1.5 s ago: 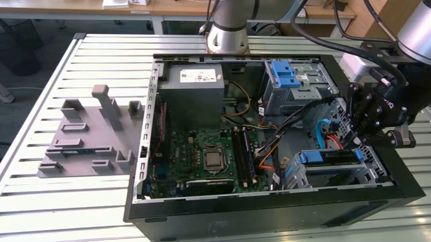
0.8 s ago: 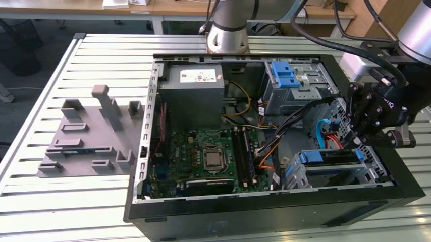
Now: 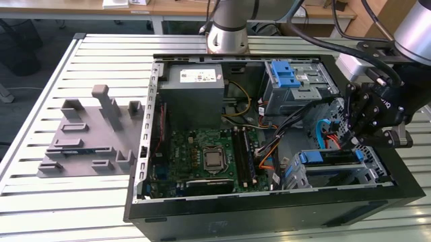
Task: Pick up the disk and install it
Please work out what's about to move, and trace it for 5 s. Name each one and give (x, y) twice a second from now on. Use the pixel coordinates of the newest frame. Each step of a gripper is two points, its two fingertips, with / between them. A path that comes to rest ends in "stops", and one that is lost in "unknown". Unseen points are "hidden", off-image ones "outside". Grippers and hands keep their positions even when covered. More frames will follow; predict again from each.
gripper: (348, 145)/(348, 145) (348, 145)/(348, 145) (348, 144)/(348, 144) (344, 144)/(344, 144) (344, 143)/(344, 144) (344, 142)/(344, 142) (341, 141)/(341, 142) (343, 138)/(343, 138) (344, 135)/(344, 136) (344, 132)/(344, 132) (343, 128)/(343, 128)

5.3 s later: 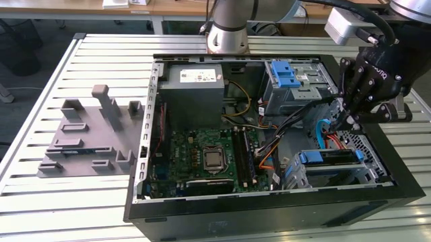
gripper: (343, 126)/(343, 127) (341, 122)/(341, 123) (339, 119)/(339, 119) (337, 118)/(339, 121) (335, 117)/(339, 124) (334, 119)/(337, 126) (333, 121)/(336, 128) (334, 123)/(335, 126) (332, 120)/(333, 123) (331, 118)/(332, 121) (333, 122)/(334, 124)

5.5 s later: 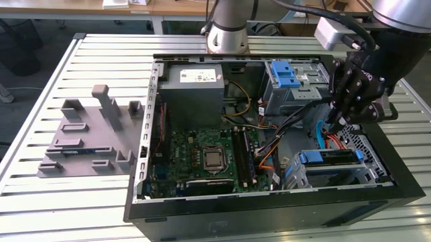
gripper: (333, 123)/(337, 129) (333, 123)/(339, 133) (334, 127)/(339, 136) (334, 132)/(336, 135) (333, 130)/(334, 133) (333, 131)/(335, 134) (334, 136)/(336, 139) (334, 136)/(336, 139) (335, 139)/(336, 142) (334, 140)/(336, 142) (335, 144)/(336, 147)

